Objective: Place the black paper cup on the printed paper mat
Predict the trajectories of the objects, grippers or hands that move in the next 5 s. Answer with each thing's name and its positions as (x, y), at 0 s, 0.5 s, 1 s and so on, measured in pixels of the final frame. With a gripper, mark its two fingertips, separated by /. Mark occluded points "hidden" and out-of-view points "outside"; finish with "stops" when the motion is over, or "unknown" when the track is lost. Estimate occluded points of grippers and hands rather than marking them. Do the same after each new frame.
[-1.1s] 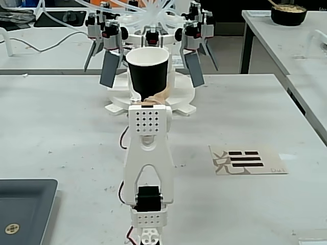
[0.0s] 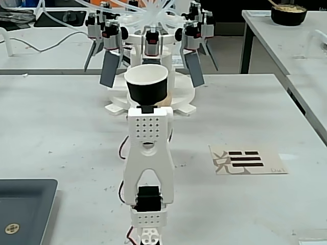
black paper cup: (147, 93) (148, 104) (153, 105) (169, 109) (192, 111) (218, 112) (235, 115) (244, 121) (248, 126) (248, 130) (246, 133)
gripper: (152, 101)/(151, 101) (153, 112)/(151, 112) (158, 112)/(157, 112) (171, 116)/(170, 116) (195, 120)/(194, 120) (222, 119)/(222, 119) (235, 121)/(234, 121) (244, 127)/(243, 127) (247, 133)/(247, 133) (247, 137)/(247, 137) (248, 137)/(242, 134)

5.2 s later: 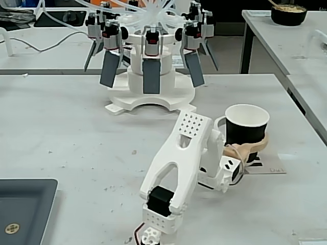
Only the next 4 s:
gripper: (250, 137)/(236, 131) (263, 138)/(239, 127) (251, 145)/(223, 130) (233, 134)/(205, 122) (203, 114)/(185, 109) (155, 113)/(144, 113) (147, 103)/(137, 103) (147, 94)/(140, 94) (146, 93)/(146, 93)

